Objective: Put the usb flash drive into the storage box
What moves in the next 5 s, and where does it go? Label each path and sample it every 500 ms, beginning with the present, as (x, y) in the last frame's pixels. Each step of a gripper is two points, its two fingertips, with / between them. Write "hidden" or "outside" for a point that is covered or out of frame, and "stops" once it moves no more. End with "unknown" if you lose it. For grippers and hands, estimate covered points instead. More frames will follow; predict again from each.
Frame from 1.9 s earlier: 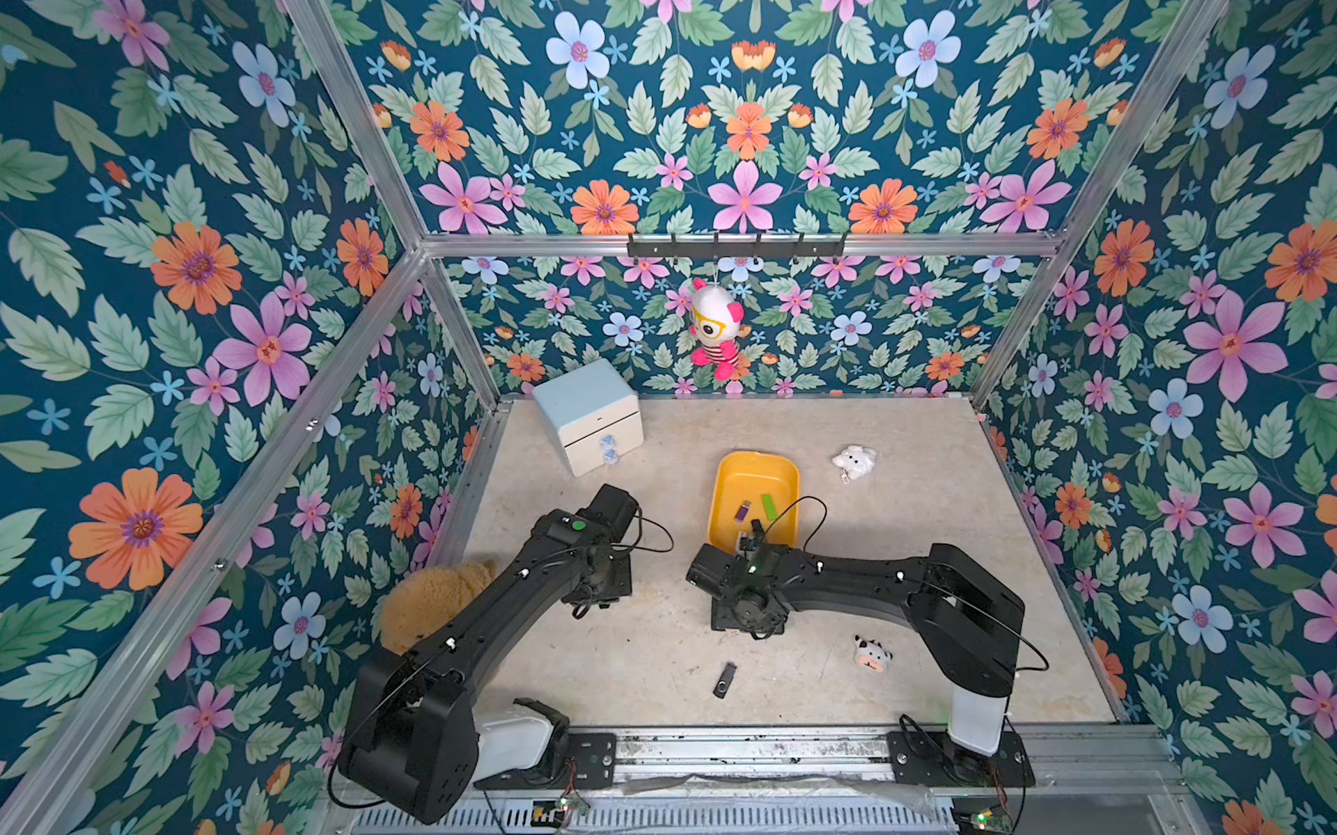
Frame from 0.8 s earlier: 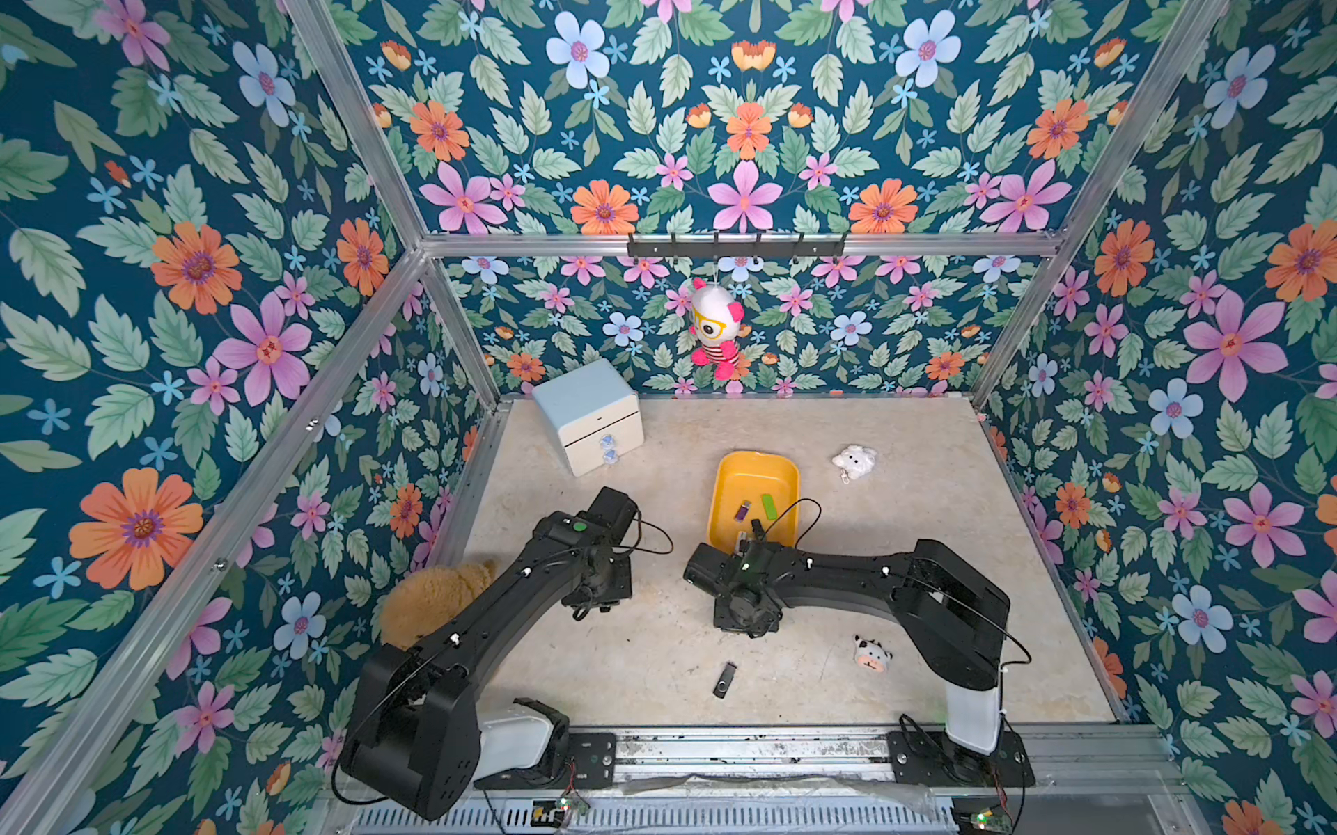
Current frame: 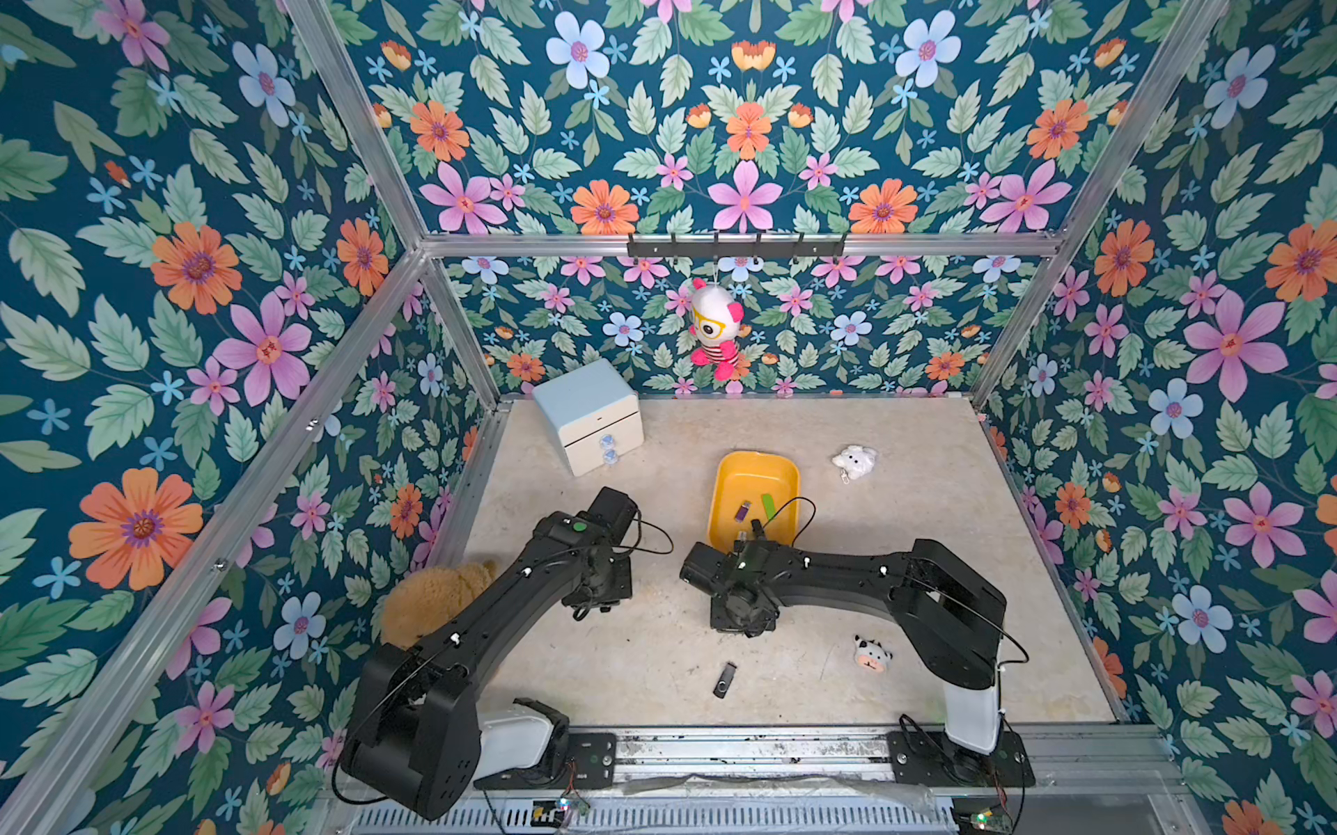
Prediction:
robot's left gripper: (602, 597)/(610, 596) (602, 591)/(610, 590) (605, 585)/(613, 584) (607, 588)/(615, 587) (607, 590)/(616, 589) (608, 591)/(616, 590) (608, 591)/(616, 590) (608, 591)/(616, 590) (607, 593)/(615, 592) (615, 570)/(623, 569) (672, 496)/(680, 496)
robot's right gripper: (734, 622)/(742, 622) (735, 607)/(744, 607) (770, 535)/(779, 536) (759, 493)/(766, 494) (754, 495)/(761, 495) (754, 491)/(761, 491) (755, 489)/(762, 488) (754, 491)/(761, 490) (752, 492)/(764, 491) (755, 484)/(771, 483) (804, 475)/(829, 476)

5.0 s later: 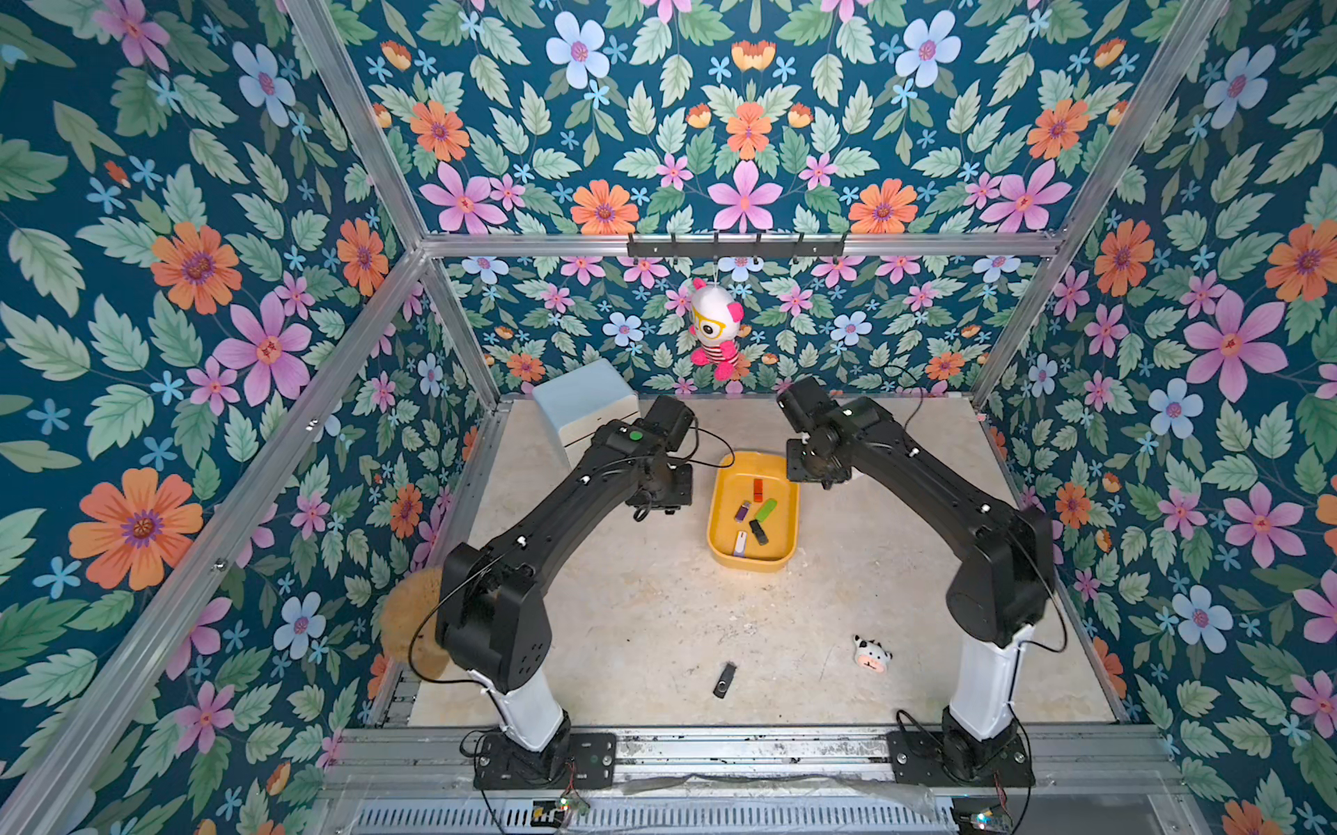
robot's left gripper: (667, 500)/(675, 500) (718, 483)/(726, 483) (734, 482)/(741, 484) (734, 489)/(741, 491) (731, 496)/(737, 498) (729, 498)/(738, 501) (728, 492)/(744, 498) (711, 492)/(734, 499) (693, 591)/(722, 599) (709, 649)/(739, 656) (710, 674)/(739, 682)
robot's right gripper: (798, 471)/(822, 472) (848, 524)/(889, 536) (862, 534)/(908, 552) (865, 544)/(911, 563) (864, 552)/(910, 571) (864, 554)/(910, 574) (864, 555)/(910, 574) (862, 554)/(909, 574) (855, 537)/(901, 558) stops

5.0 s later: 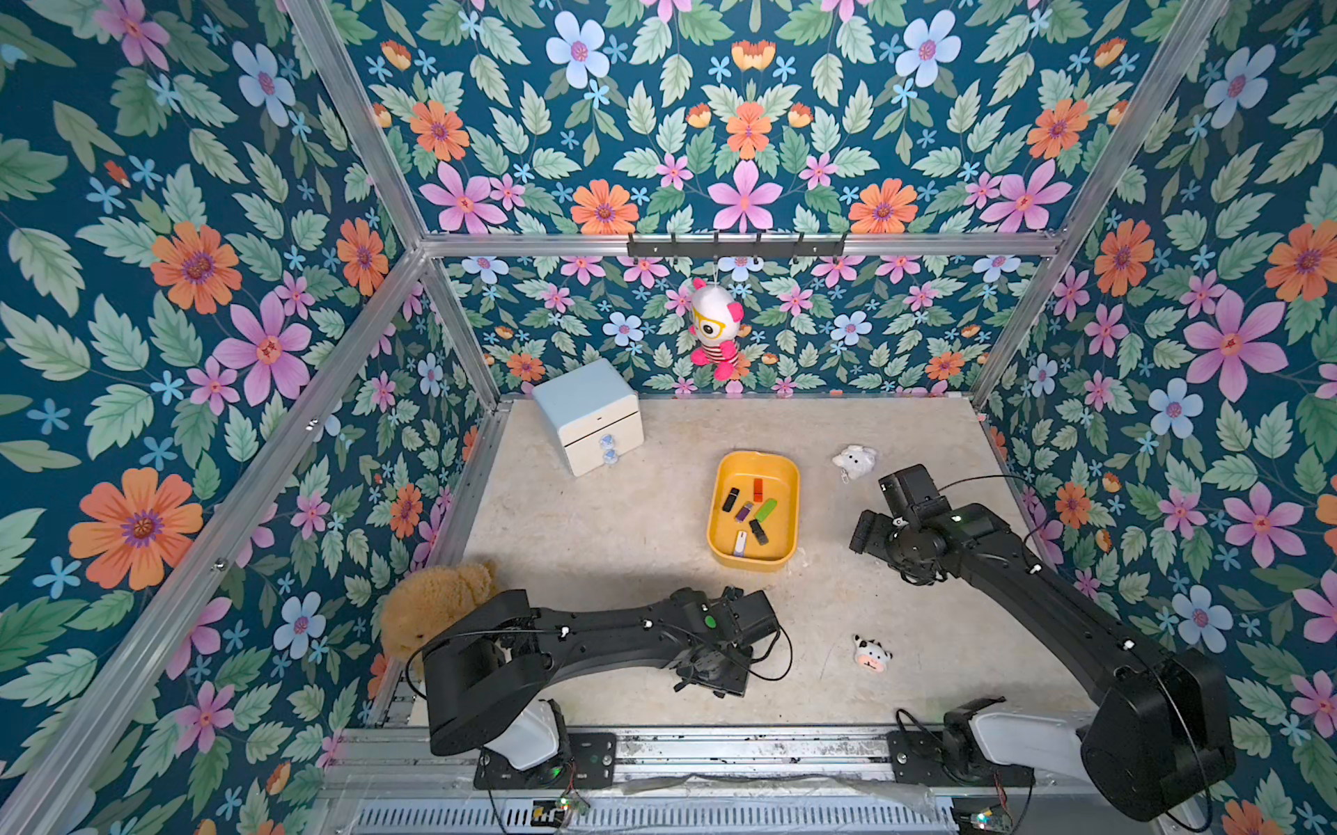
dark gray usb flash drive: (725, 678) hidden hidden hidden hidden hidden hidden hidden (779, 522) stops
robot's left gripper: (710, 674)/(739, 682) (708, 683)/(733, 690) (712, 682)/(731, 688) (718, 684)/(724, 686) (742, 606)/(751, 608) (755, 503)/(763, 505) (767, 510)/(775, 512) (775, 523)/(783, 525) stops
robot's right gripper: (855, 540)/(901, 562) (855, 540)/(901, 562) (855, 542)/(901, 564) (855, 543)/(901, 565) (864, 542)/(910, 565) (875, 538)/(921, 563) (876, 544)/(922, 569) stops

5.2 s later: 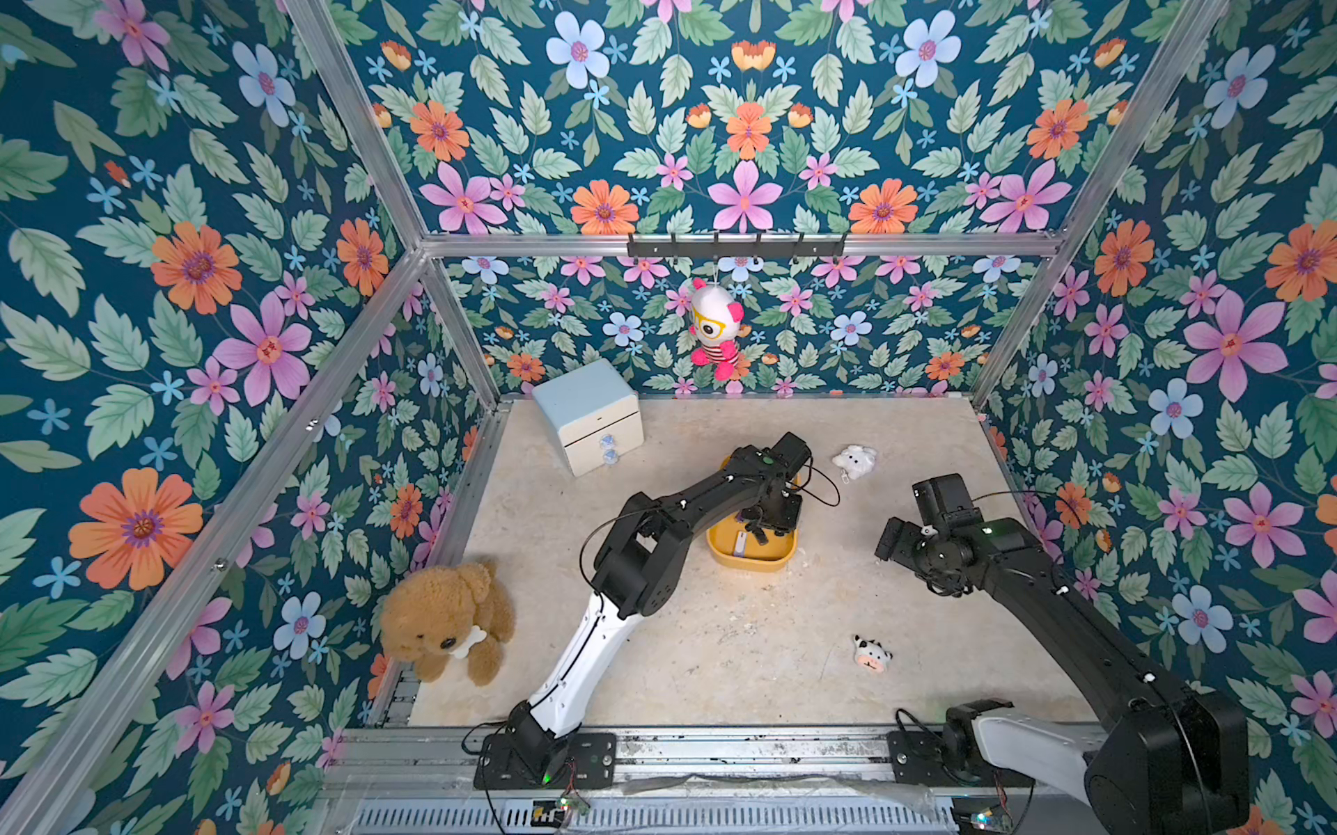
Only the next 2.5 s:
robot's left gripper: (773, 525)/(787, 528) (752, 454)/(782, 457) (668, 443)/(722, 443) (561, 485)/(617, 482) (526, 514)/(579, 508) (526, 521)/(577, 513)
robot's right gripper: (881, 547)/(928, 572) (889, 538)/(941, 565) (898, 536)/(951, 563) (924, 537)/(980, 563) (925, 530)/(982, 550) (923, 541)/(981, 555)

